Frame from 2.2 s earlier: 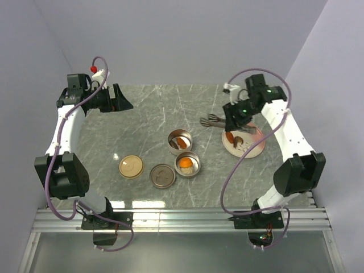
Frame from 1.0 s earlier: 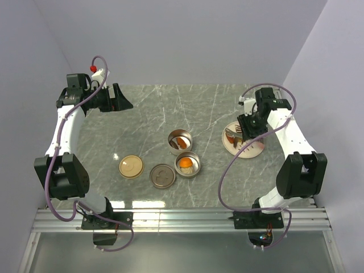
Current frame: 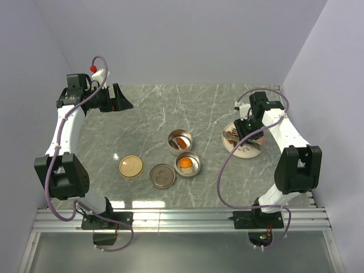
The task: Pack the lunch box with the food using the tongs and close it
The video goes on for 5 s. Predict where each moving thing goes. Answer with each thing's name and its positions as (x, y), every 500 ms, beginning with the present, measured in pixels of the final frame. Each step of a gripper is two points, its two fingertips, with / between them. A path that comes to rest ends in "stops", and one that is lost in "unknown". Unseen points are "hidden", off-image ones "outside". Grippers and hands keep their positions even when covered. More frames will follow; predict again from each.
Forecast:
metal tongs: (241, 139) (242, 139) (228, 133) (212, 126) (213, 128) (230, 132) (246, 135) (256, 141) (255, 145) (254, 145) (254, 143)
orange fried food piece: (230, 139) (231, 139) (214, 134) (194, 128) (184, 131) (184, 133) (184, 136) stops
robot's right gripper: (241, 145)/(249, 142) (243, 145)/(249, 143) (244, 136)/(250, 135) (217, 125)/(221, 122) (199, 136)/(203, 133) (199, 138)/(205, 133) (235, 134)/(243, 130) (257, 146)/(264, 143) (254, 152)/(261, 150) (252, 150)/(259, 149) (254, 150)/(258, 149)

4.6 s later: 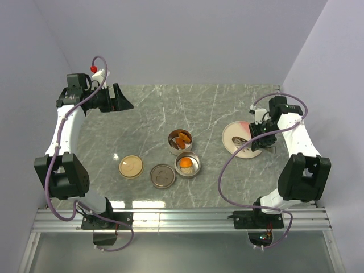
metal tongs: (253, 145) (254, 142) (229, 127) (208, 134) (202, 136) (204, 132) (248, 117) (255, 135) (252, 146) (255, 154) (255, 154)
dark brown shrimp: (237, 140) (236, 137) (201, 119) (181, 133) (178, 138) (179, 141) stops
robot's right gripper: (253, 150)/(258, 149) (254, 147)/(258, 146) (229, 131)/(232, 129) (206, 141)/(208, 139) (203, 141)/(206, 138) (203, 139)/(208, 134) (245, 121)/(252, 120) (254, 140)/(261, 139) (250, 148)/(260, 147) (250, 161)/(263, 157) (252, 156)/(267, 152)

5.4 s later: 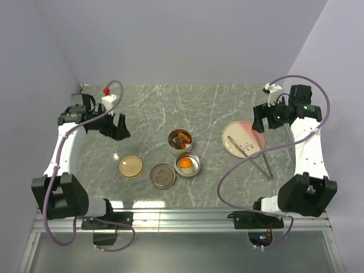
grey-brown round lid: (163, 176) (163, 176) (163, 176) (163, 176) (165, 176) (165, 169) (166, 157) (174, 130) (182, 105) (184, 100) (183, 96)
robot's left gripper: (116, 128)/(130, 135) (132, 158)/(134, 178) (151, 176)/(144, 187) (155, 182)/(151, 187) (156, 185)/(155, 186) (156, 188)/(156, 188) (172, 173)/(172, 173) (179, 126)/(179, 126) (177, 112)/(176, 112) (179, 106)/(179, 106) (178, 103)/(178, 103)
robot's right gripper: (253, 127)/(269, 121) (238, 133)/(253, 123) (231, 140)/(246, 132) (230, 141)/(245, 132) (230, 142)/(244, 134) (229, 142)/(243, 134) (222, 127)/(234, 120) (217, 104)/(229, 99) (208, 97)/(210, 98) (193, 97)/(190, 100) (194, 92)/(189, 97)

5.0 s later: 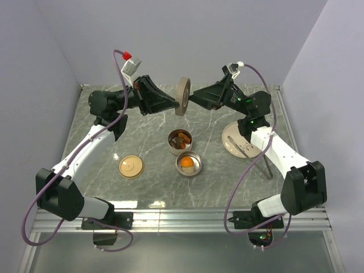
grey-brown round lid: (183, 96) (181, 94) (180, 92) (178, 90) (178, 91) (178, 90) (179, 88) (178, 88) (172, 89) stops
robot's left gripper: (178, 103)/(178, 103) (179, 102)/(179, 102) (178, 100)/(178, 101) (176, 96)/(176, 96) (176, 96)/(176, 96) (175, 96)/(175, 96) (174, 95)/(174, 95) (173, 96)/(173, 96) (171, 95)/(171, 95) (169, 97)/(169, 97) (169, 98)/(169, 98)
robot's right gripper: (194, 92)/(189, 97) (186, 92)/(183, 98) (193, 88)/(191, 93) (191, 86)/(190, 90) (185, 88)/(184, 92) (184, 85)/(181, 90) (187, 86)/(184, 89) (189, 84)/(188, 85) (188, 90)/(188, 90) (196, 84)/(194, 88) (185, 88)/(185, 93)

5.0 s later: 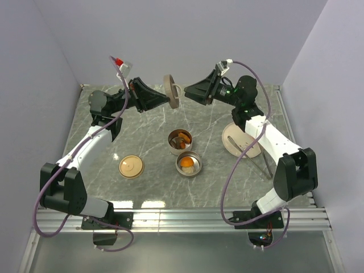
grey-brown round lid: (172, 92) (173, 94) (173, 97) (176, 96) (183, 107) (192, 141) (195, 157) (190, 161) stops
robot's left gripper: (169, 98)/(169, 98) (171, 100)/(171, 100) (172, 102)/(172, 102) (172, 101)/(172, 103) (140, 91)/(150, 95) (119, 99)/(134, 102) (122, 103)/(135, 107) (123, 104)/(136, 107) stops
robot's right gripper: (184, 89)/(185, 93) (178, 92)/(178, 94) (177, 94)/(178, 95) (179, 95)/(179, 95) (190, 94)/(190, 94) (194, 147)/(194, 147) (195, 154)/(195, 154) (191, 157)/(191, 157) stops

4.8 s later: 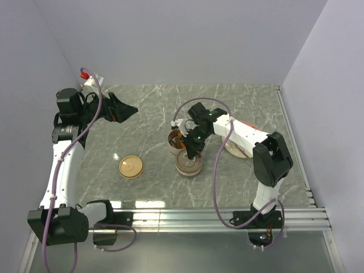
grey-brown round lid: (188, 162) (189, 163) (189, 164) (189, 163) (200, 161) (208, 160) (211, 161) (213, 161) (213, 162) stops
round steel container with egg: (188, 164) (189, 165) (189, 165) (189, 165) (200, 162) (208, 162) (210, 163) (212, 163) stops
robot's left gripper: (125, 105)/(137, 109) (125, 105)/(137, 108) (126, 105)/(137, 108) (126, 105)/(138, 109) (126, 106)/(138, 109) (126, 105)/(138, 108) (127, 105)/(138, 108) (127, 105)/(138, 109) (127, 110)/(139, 113) (122, 126)/(135, 131) (117, 144)/(129, 151)
robot's right gripper: (189, 157)/(189, 157) (190, 159)/(190, 159) (189, 160)/(189, 160) (190, 161)/(190, 161) (200, 158)/(200, 158) (210, 158)/(210, 158) (217, 163)/(218, 162) (220, 156)/(224, 154) (214, 148)/(219, 145) (211, 151)/(217, 147) (212, 157)/(217, 153)

